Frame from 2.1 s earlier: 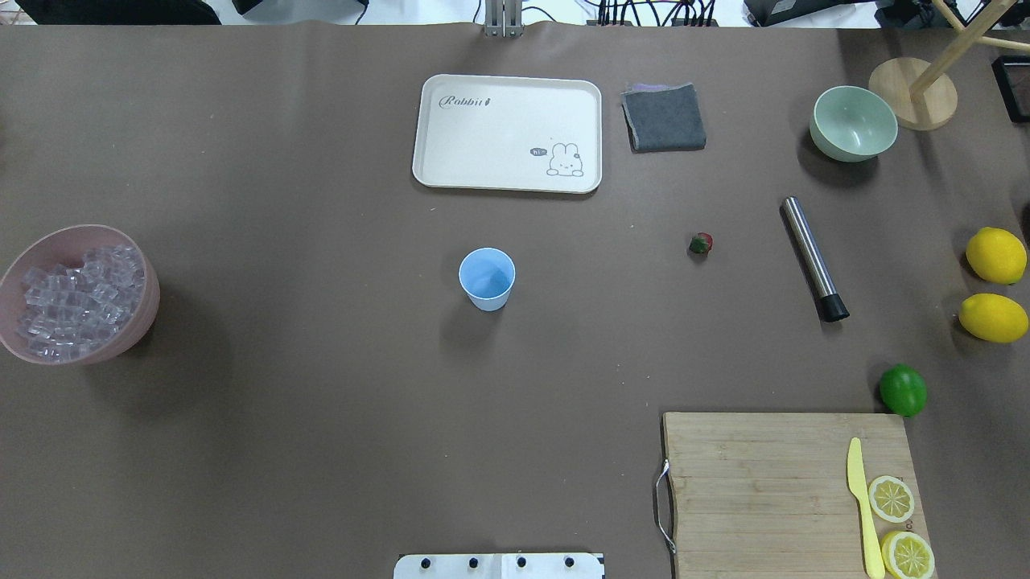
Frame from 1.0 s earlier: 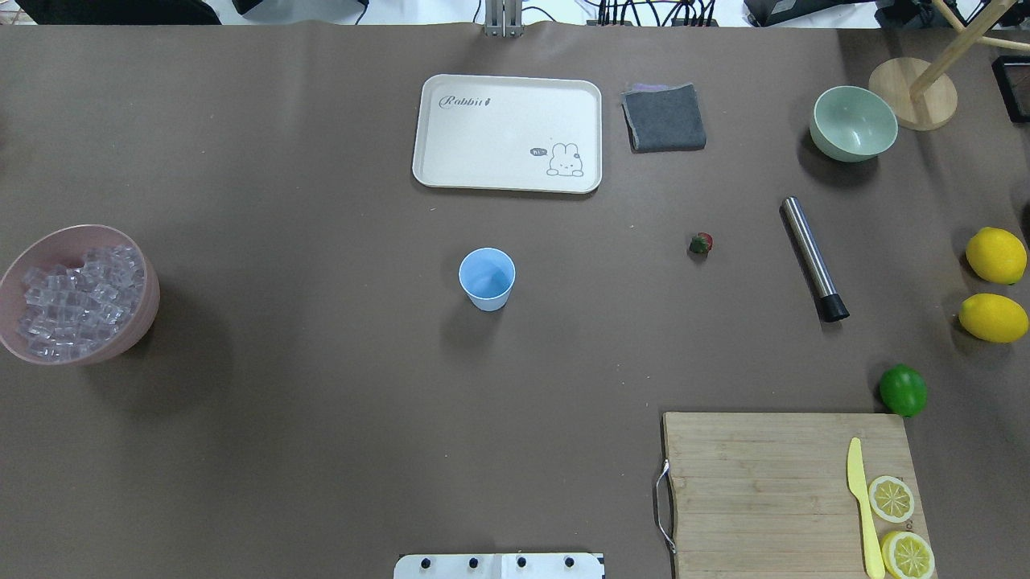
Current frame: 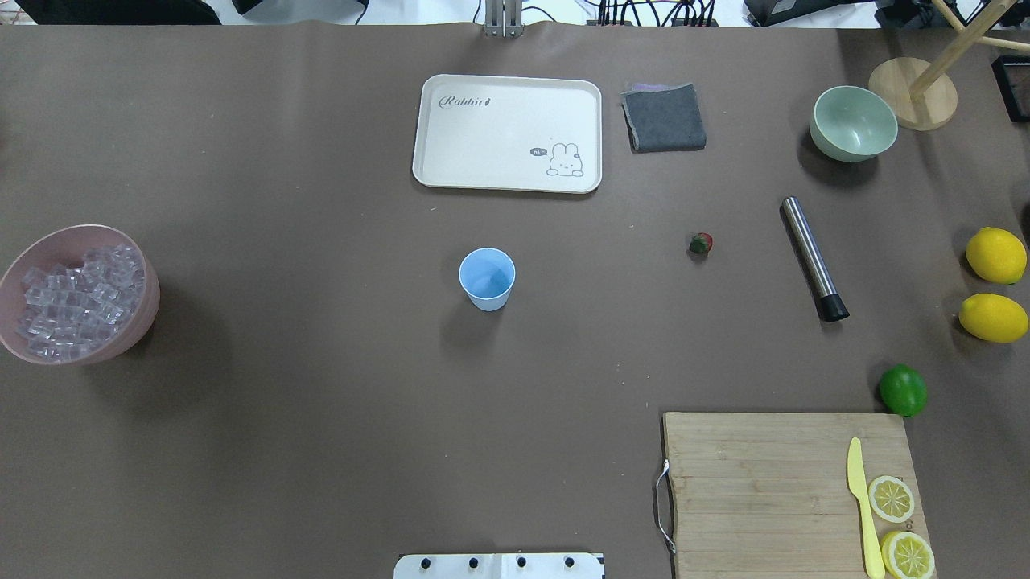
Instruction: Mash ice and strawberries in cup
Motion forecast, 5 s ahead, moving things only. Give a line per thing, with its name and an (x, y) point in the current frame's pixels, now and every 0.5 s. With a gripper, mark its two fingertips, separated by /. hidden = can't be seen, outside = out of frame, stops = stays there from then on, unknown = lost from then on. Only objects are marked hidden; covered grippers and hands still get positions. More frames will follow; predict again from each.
robot's left gripper: outside outside outside outside/(19, 145) (23, 181)/(72, 209) (65, 223)/(103, 255) (73, 261)/(101, 295) (81, 282)/(106, 317) (92, 289)/(115, 324) stops

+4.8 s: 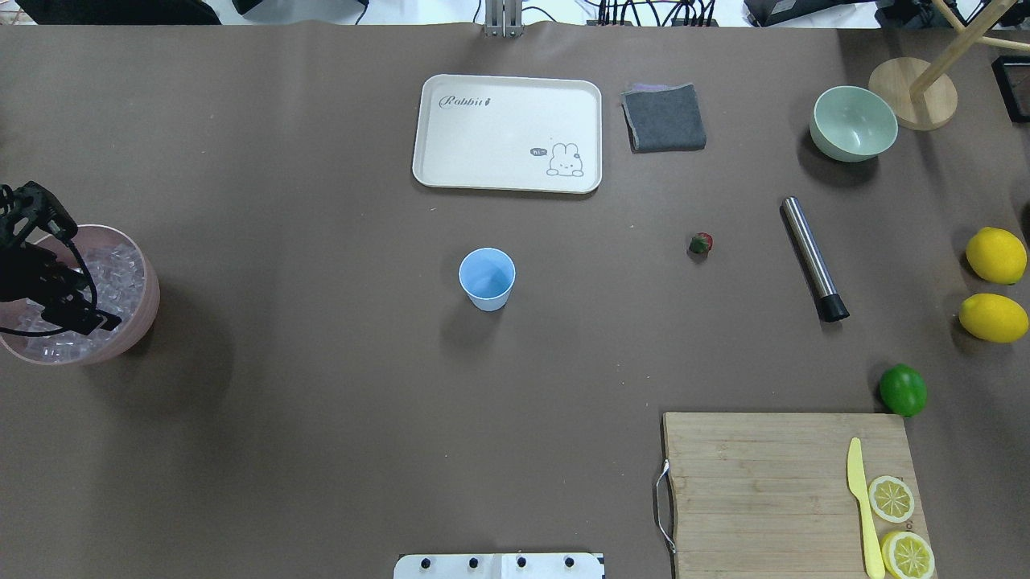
clear ice cube: (105, 304) (102, 300) (100, 295) (93, 264) (113, 212) (168, 177) (237, 157) (330, 166) (414, 186) (463, 207) (478, 225)
robot's left gripper: (92, 286)/(118, 324) (98, 296)/(116, 321) (98, 294)/(111, 314) (84, 265)/(97, 284) (106, 215)/(121, 233) (154, 170)/(171, 184) (223, 163)/(242, 174) (313, 168)/(334, 177) (410, 192)/(435, 201) (447, 216)/(472, 225) (462, 229)/(487, 239)

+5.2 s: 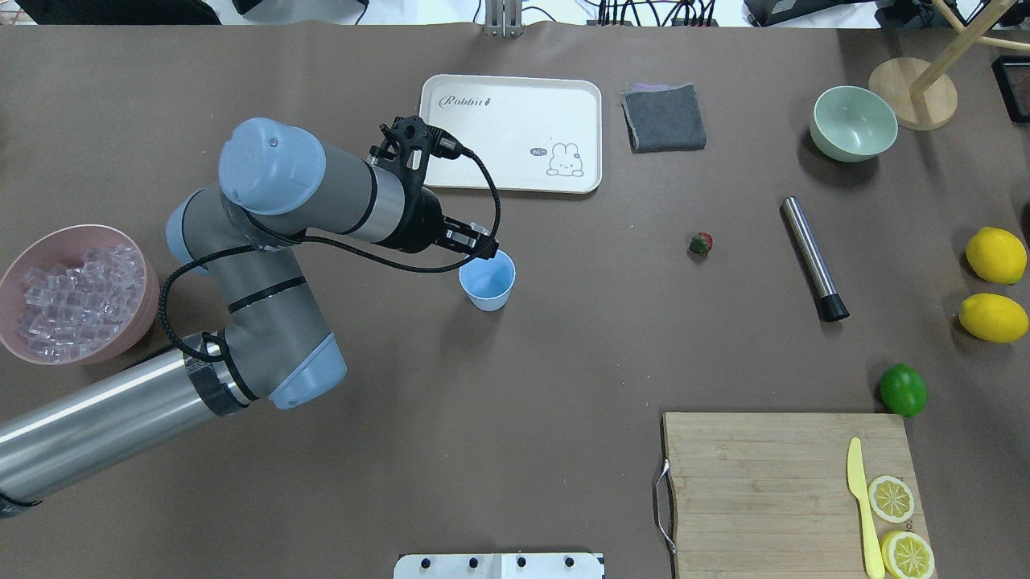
clear ice cube: (481, 235) (487, 253) (487, 268) (483, 283) stops
robot's left gripper: (471, 240)/(495, 250) (478, 258)/(503, 270) (480, 263)/(504, 274) (471, 255)/(508, 273) (434, 224)/(481, 245) (340, 160)/(382, 181) (235, 142)/(270, 170) (122, 159)/(147, 192) (53, 183)/(75, 219) (32, 218)/(44, 262) (31, 264)/(35, 311)

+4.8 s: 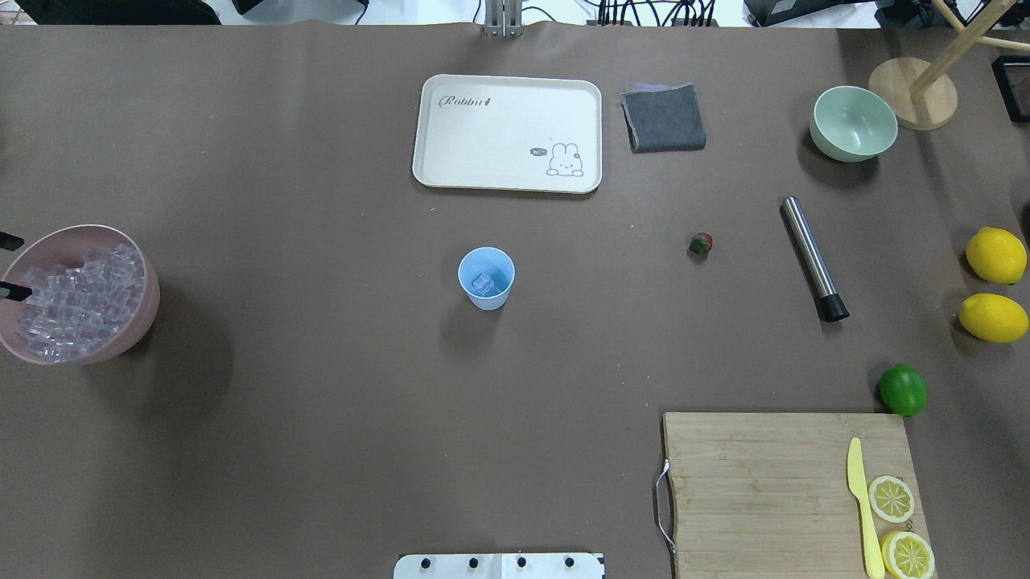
clear ice cube: (48, 298) (48, 298) (48, 298) (50, 298) (52, 298) (62, 289) (106, 247) (151, 205) (215, 189) (313, 217) (411, 246)
robot's left gripper: (24, 248)/(31, 295) (46, 277)/(48, 322) (57, 284)/(59, 323) (56, 285)/(58, 323) (55, 288)/(58, 322) (60, 295)/(61, 310) (85, 261)/(87, 276) (140, 204)/(142, 218) (220, 175)/(225, 187) (324, 196)/(333, 207) (409, 228)/(420, 239)

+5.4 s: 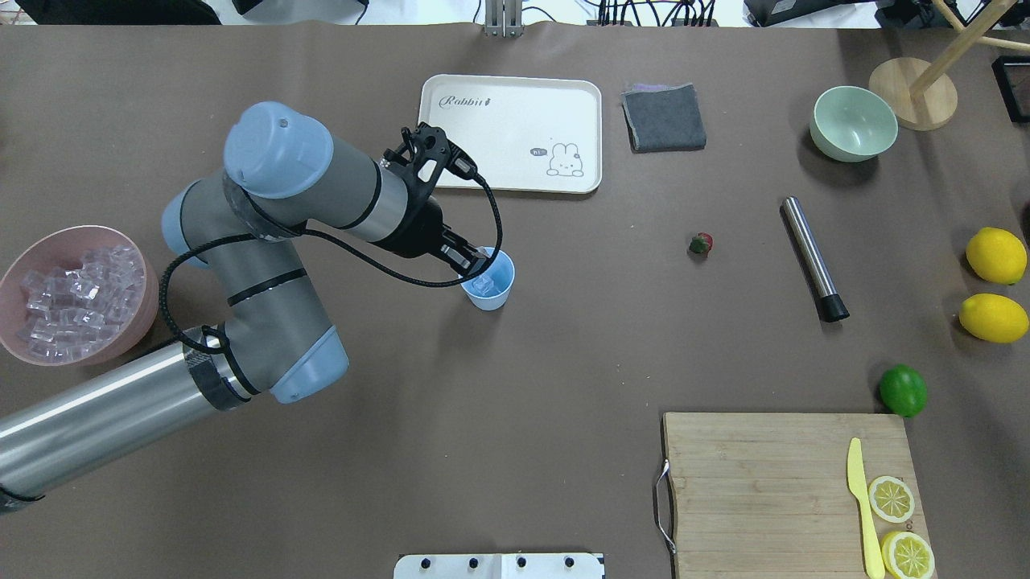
robot's left gripper: (473, 254)/(485, 265) (484, 261)/(496, 272) (481, 260)/(498, 275) (463, 238)/(503, 271) (377, 187)/(416, 215) (227, 124)/(264, 149) (96, 104)/(130, 134) outside/(10, 118) outside outside outside
robot's right gripper: outside outside outside outside outside (1018, 189)/outside (939, 154)/(1000, 137) (837, 152)/(898, 133) (746, 180)/(807, 163) (712, 212)/(771, 193) (704, 234)/(763, 216)

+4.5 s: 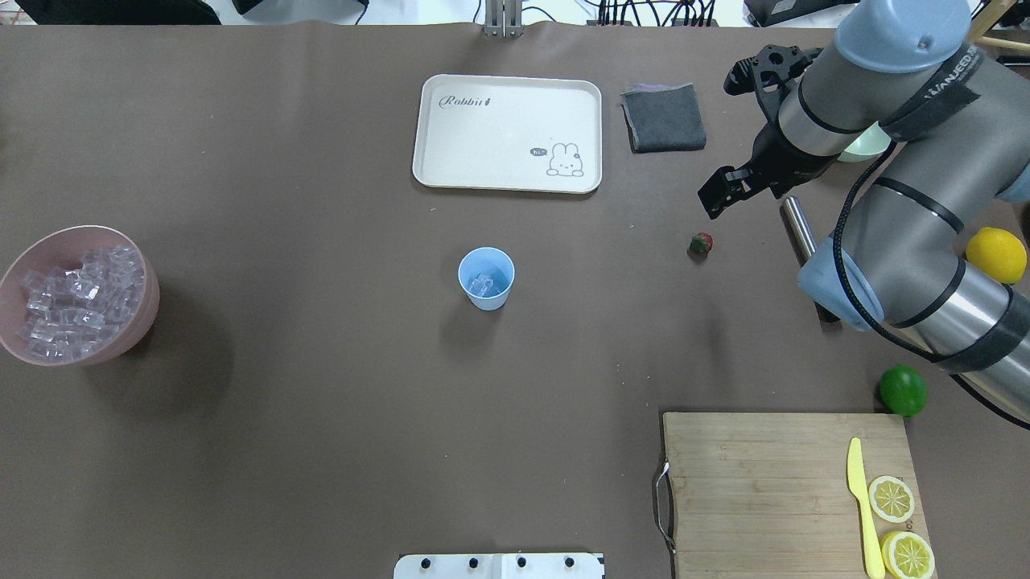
small red strawberry: (700, 244) (700, 244) (700, 244) (700, 244) (700, 244) (700, 244) (700, 244) (700, 238) (701, 210) (680, 175) (632, 150)
robot's right gripper: (711, 213)/(770, 194) (704, 235)/(763, 217) (698, 239)/(755, 222) (686, 226)/(740, 215) (678, 236)/(733, 226) (681, 242)/(727, 234) (683, 243)/(721, 236) (688, 246)/(714, 241) (689, 224)/(709, 221) (673, 173)/(694, 170) (616, 146)/(638, 142)

